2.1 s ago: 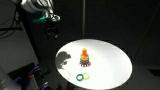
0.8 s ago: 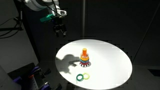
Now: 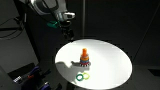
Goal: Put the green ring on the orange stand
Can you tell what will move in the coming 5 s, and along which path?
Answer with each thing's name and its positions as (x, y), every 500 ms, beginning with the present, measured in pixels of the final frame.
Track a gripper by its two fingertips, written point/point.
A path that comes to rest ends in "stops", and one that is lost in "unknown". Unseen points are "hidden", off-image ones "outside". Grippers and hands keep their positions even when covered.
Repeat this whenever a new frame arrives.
gripper: (72, 42)/(67, 40) (72, 47)/(67, 42) (72, 47)/(67, 43) (74, 53)/(69, 48) (75, 61)/(72, 54) (78, 68)/(75, 61) (79, 74)/(76, 67) (80, 77)/(77, 69) (82, 79)/(79, 71) (83, 81)/(80, 73) (83, 82)/(80, 74)

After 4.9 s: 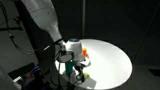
dark green ring: (80, 77) (80, 77) (81, 73) (83, 69) (84, 60) (86, 52) (86, 48) (85, 48) (85, 48) stops
gripper: (83, 82)/(80, 74) (82, 82)/(80, 75) (83, 80)/(81, 74) (85, 72)/(83, 67) (87, 63)/(84, 59) (89, 54)/(86, 50) (89, 49)/(85, 46) (88, 50)/(85, 46) (88, 50)/(85, 46) stops

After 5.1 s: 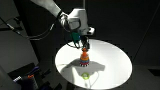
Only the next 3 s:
dark green ring: (85, 50) (85, 51) (85, 53) (84, 54) stops
gripper: (87, 51)/(85, 48) (87, 52)/(84, 49) (86, 54)/(83, 49) (82, 53)/(79, 49) (77, 50)/(73, 46) (74, 44)/(69, 40) (73, 42)/(68, 38)

